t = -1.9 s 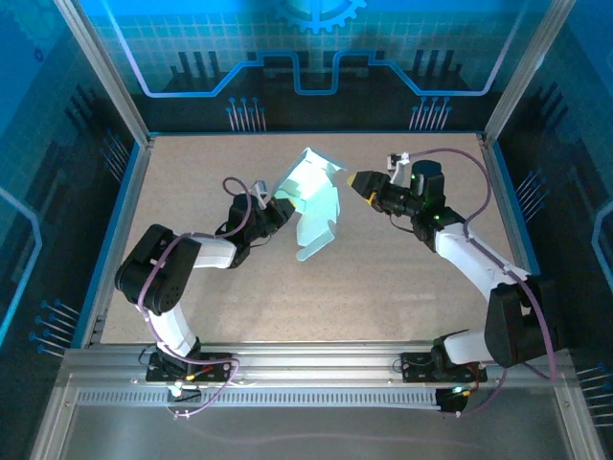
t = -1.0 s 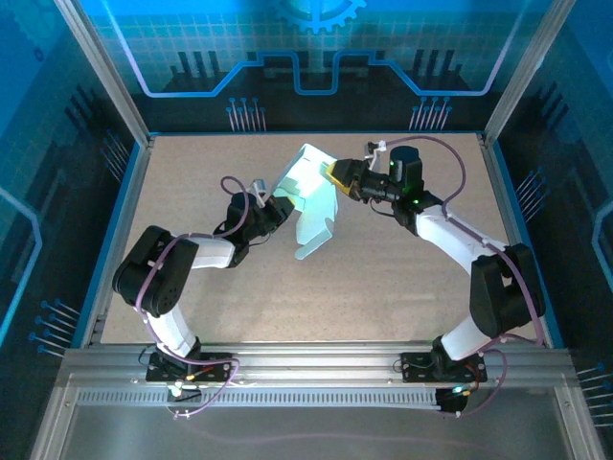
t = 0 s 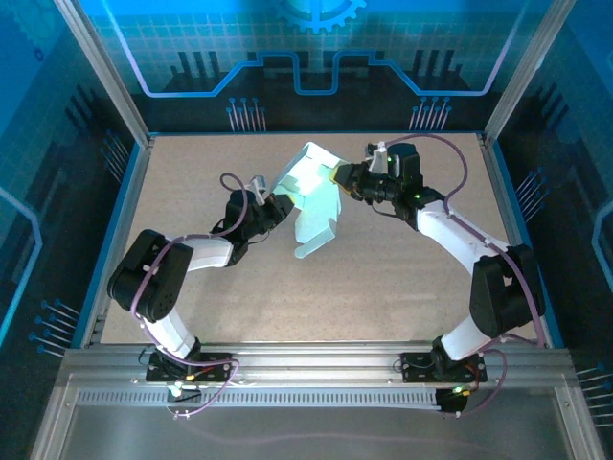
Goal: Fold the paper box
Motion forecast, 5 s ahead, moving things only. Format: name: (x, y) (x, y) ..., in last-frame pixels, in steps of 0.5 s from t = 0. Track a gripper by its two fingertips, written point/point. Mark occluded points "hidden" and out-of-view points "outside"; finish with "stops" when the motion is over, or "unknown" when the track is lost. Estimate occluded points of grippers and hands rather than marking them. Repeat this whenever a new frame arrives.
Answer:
mint green paper box: (311, 194) (309, 195) (308, 196) (304, 202) (300, 207) (299, 208) (301, 209) (303, 209) (307, 209) stops
robot's left gripper: (292, 200)/(293, 200) (289, 201)/(290, 200) (288, 201)/(289, 201) (277, 202)/(277, 202) (268, 199)/(269, 199) (267, 201)/(268, 200) (266, 200)/(267, 200) (267, 202)/(268, 202) (280, 205)/(281, 204) (286, 207)/(287, 207) (287, 209)/(288, 209)
robot's right gripper: (332, 176)/(335, 180) (331, 180)/(335, 184) (332, 178)/(342, 187) (320, 163)/(337, 166) (289, 170)/(306, 169) (291, 173)/(305, 173) (296, 170)/(301, 171) (290, 171)/(308, 171) (335, 167)/(353, 161) (346, 182)/(353, 171) (321, 199)/(325, 188)

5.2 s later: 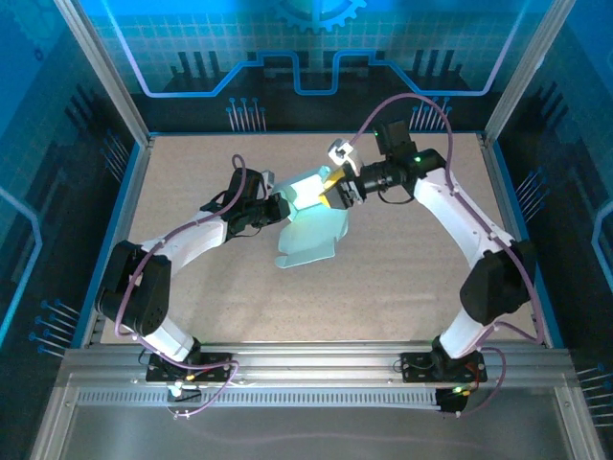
robot's right gripper: (321, 199)/(326, 187) (347, 184)/(355, 173) (327, 193)/(333, 185) (321, 198)/(327, 190) (345, 184)/(354, 176) (335, 188)/(343, 180) (325, 193)/(332, 185) (320, 190)/(329, 181) (322, 186)/(327, 181) (323, 182)/(327, 179) (319, 183)/(327, 176)

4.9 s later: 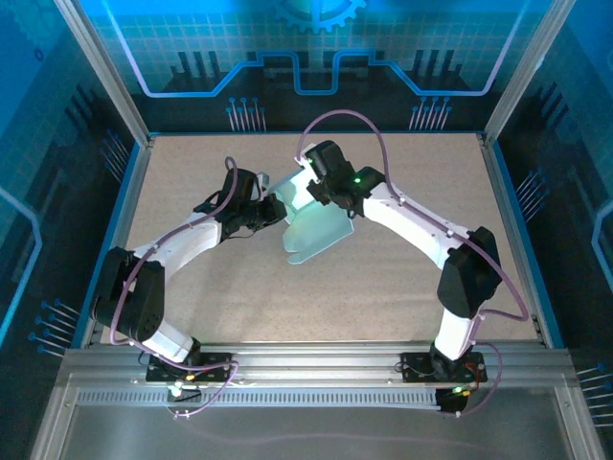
mint green paper box: (311, 207) (312, 207) (311, 208) (311, 209) (309, 209) (309, 205) (308, 193) (306, 179) (301, 178) stops
robot's left gripper: (285, 212)/(286, 212) (283, 215)/(284, 214) (282, 215)/(283, 215) (283, 216)/(284, 216) (284, 214)/(284, 213) (286, 208)/(286, 208) (285, 203)/(285, 202) (284, 193)/(284, 192) (281, 197)/(281, 196) (277, 202)/(282, 190) (270, 210)/(280, 190)
robot's right gripper: (320, 183)/(328, 177) (325, 179)/(326, 178) (326, 178)/(326, 178) (325, 177)/(325, 177) (315, 196)/(334, 179) (314, 194)/(341, 171) (332, 182)/(363, 169) (316, 207)/(347, 198) (317, 203)/(322, 202) (318, 198)/(319, 198) (326, 196)/(327, 196)

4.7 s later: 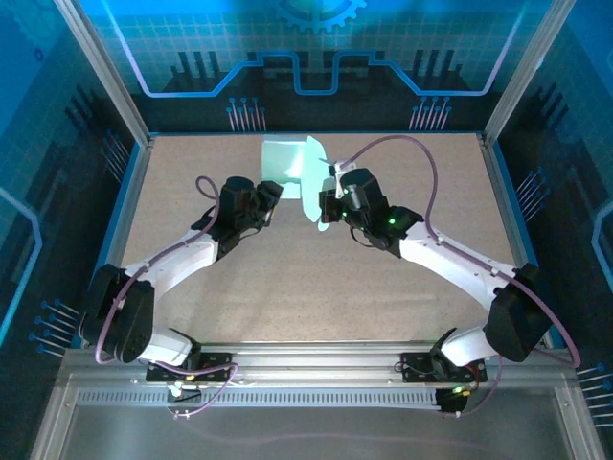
mint green paper box: (297, 175) (301, 177) (301, 178) (297, 181) (295, 181) (290, 180) (287, 180) (278, 183) (275, 185) (298, 186) (321, 217)
robot's left gripper: (274, 205)/(280, 190) (272, 208)/(280, 191) (279, 205)/(284, 193) (281, 204)/(284, 195) (282, 204)/(284, 200) (284, 200)/(284, 199) (284, 200)/(284, 199) (285, 201)/(285, 200) (280, 216)/(283, 203) (267, 227)/(279, 201) (246, 216)/(277, 210)
robot's right gripper: (323, 195)/(324, 195) (328, 195)/(329, 195) (325, 196)/(326, 196) (322, 198)/(323, 198) (316, 201)/(316, 201) (304, 209)/(305, 208) (306, 209)/(307, 208) (295, 220)/(296, 219) (310, 205)/(311, 204) (325, 192)/(326, 191) (350, 206)/(351, 205)

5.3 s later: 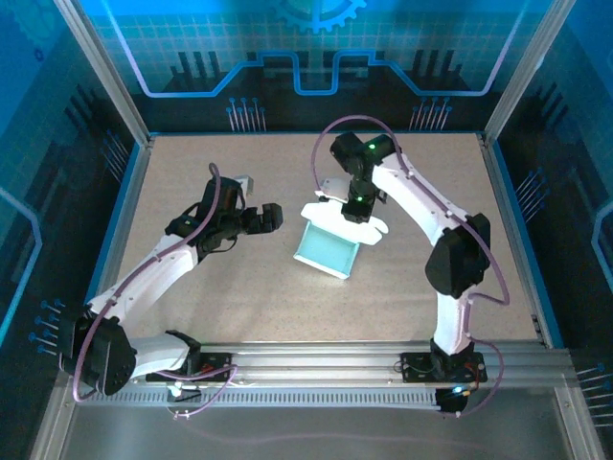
robot's left gripper: (246, 217)/(277, 214) (264, 224)/(291, 219) (287, 237)/(310, 228) (304, 256)/(325, 244) (303, 258)/(325, 247) (291, 208)/(320, 215) (294, 197)/(316, 207) (297, 203)/(314, 212) (300, 206)/(313, 212) stops
robot's right gripper: (354, 220)/(355, 217) (350, 210)/(374, 185) (367, 250)/(397, 246) (350, 266)/(369, 265) (361, 248)/(378, 248) (379, 221)/(397, 214) (370, 206)/(379, 194) (370, 210)/(373, 204) (372, 217)/(374, 209) stops

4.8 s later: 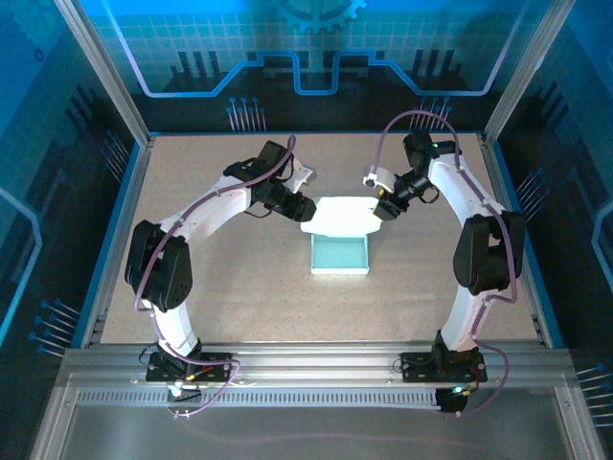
mint green paper box: (340, 237) (341, 236) (341, 236) (341, 235) (340, 234) (340, 232) (338, 227) (339, 221) (341, 216) stops
robot's left gripper: (299, 209)/(311, 214) (299, 209)/(311, 215) (299, 209)/(311, 215) (299, 210)/(309, 216) (303, 212)/(308, 215) (310, 213)/(310, 213) (311, 207)/(311, 207) (311, 201)/(312, 201) (313, 198)/(313, 198) (317, 200)/(317, 200) (318, 203)/(318, 203)
robot's right gripper: (374, 215)/(376, 206) (373, 217)/(374, 210) (373, 213)/(373, 213) (373, 213)/(373, 213) (373, 213)/(373, 213) (375, 213)/(375, 212) (371, 211)/(371, 211) (369, 204)/(370, 203) (368, 202)/(368, 201) (370, 204)/(371, 204) (370, 207)/(371, 207)

